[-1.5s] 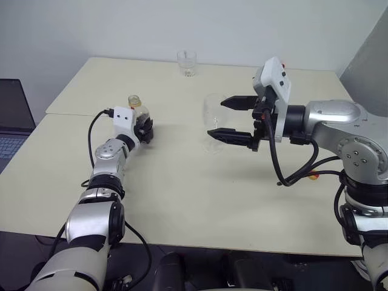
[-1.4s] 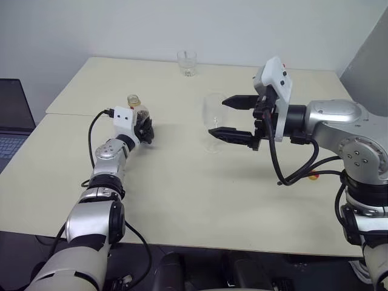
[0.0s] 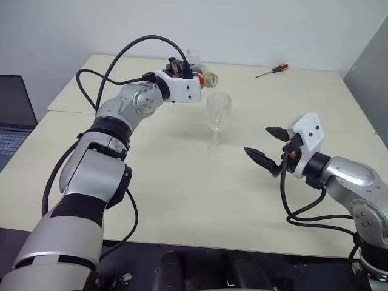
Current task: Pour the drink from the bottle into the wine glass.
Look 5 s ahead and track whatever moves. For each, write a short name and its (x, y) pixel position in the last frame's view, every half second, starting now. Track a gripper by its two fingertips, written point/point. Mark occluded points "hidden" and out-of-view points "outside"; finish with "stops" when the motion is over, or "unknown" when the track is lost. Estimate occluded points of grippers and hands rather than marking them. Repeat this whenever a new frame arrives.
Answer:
plastic cola bottle: (190, 75) (192, 75) (195, 74) (197, 73) (196, 73) (195, 72) (184, 74) (158, 90) (143, 111) (138, 117) (141, 118)
left gripper: (184, 84)/(184, 62) (185, 84)/(188, 64) (187, 82)/(192, 63) (188, 80)/(195, 62) (187, 80)/(194, 61) (185, 80)/(192, 61) (174, 79)/(185, 68) (148, 91)/(167, 95) (131, 113)/(158, 117) (123, 119)/(153, 129) (119, 105)/(142, 120)
right gripper: (244, 147)/(265, 129) (245, 143)/(267, 124) (247, 142)/(269, 123) (248, 142)/(271, 122) (249, 143)/(272, 123) (248, 142)/(271, 122) (244, 136)/(267, 115) (229, 120)/(253, 98) (212, 126)/(234, 101) (209, 131)/(229, 105) (224, 131)/(242, 105)

